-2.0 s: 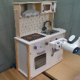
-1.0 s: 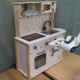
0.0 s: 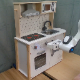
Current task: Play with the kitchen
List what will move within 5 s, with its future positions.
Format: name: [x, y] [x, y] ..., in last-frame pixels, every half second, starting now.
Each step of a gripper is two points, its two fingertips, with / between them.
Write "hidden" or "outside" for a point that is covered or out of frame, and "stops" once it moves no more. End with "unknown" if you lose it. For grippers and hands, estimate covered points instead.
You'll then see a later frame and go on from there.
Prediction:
white robot gripper: [46, 43]/[52, 41] [46, 43]/[51, 41] [45, 44]/[50, 42] [45, 44]/[49, 42] [45, 44]/[48, 43] [46, 44]/[48, 43] [46, 43]/[48, 43] [46, 43]/[48, 43] [46, 43]/[48, 44] [46, 43]/[47, 44] [46, 43]/[47, 44]

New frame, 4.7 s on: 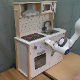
white robot gripper: [46, 43]/[47, 44] [46, 43]/[47, 44] [46, 42]/[47, 45] [46, 42]/[47, 45] [46, 41]/[47, 46] [45, 41]/[48, 47] [45, 42]/[48, 47] [45, 41]/[47, 45] [45, 40]/[48, 44] [45, 38]/[48, 44] [45, 34]/[48, 40]

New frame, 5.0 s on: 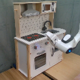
white robot gripper: [45, 34]/[48, 40] [45, 28]/[48, 35] [46, 23]/[49, 29] [48, 17]/[50, 25] [49, 14]/[51, 22] [50, 13]/[52, 21] [52, 12]/[53, 20] [53, 12]/[54, 20] [54, 14]/[55, 21] [55, 16]/[55, 23] [55, 19]/[54, 25]

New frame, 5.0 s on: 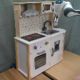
white robot gripper: [55, 19]/[54, 25] [54, 21]/[53, 27] [53, 23]/[52, 29] [51, 24]/[51, 30] [50, 25]/[51, 30] [49, 27]/[51, 32] [48, 29]/[51, 33] [47, 30]/[50, 34] [47, 31]/[50, 34] [47, 32]/[50, 35] [48, 33]/[49, 34]

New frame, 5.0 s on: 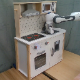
small steel pot: [49, 34] [49, 33] [50, 32] [49, 28] [48, 26] [46, 27] [43, 27] [40, 28] [38, 29] [36, 30] [35, 30]
white robot gripper: [48, 33]/[49, 34] [48, 33]/[49, 33] [49, 31]/[50, 31] [49, 27]/[50, 28] [48, 25]/[49, 25] [46, 26]/[47, 26] [43, 27]/[44, 27] [41, 27]/[42, 28] [39, 28]/[40, 29] [37, 29]/[38, 30] [35, 30]/[36, 30]

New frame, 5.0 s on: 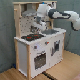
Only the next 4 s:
small steel pot: [35, 30] [32, 32] [30, 35] stops
white robot gripper: [35, 30]/[36, 30] [33, 31]/[33, 32] [31, 34]/[31, 35] [29, 34]/[31, 36] [30, 31]/[33, 35] [31, 28]/[35, 32] [33, 24]/[37, 29] [33, 21]/[36, 27] [32, 19]/[36, 25]

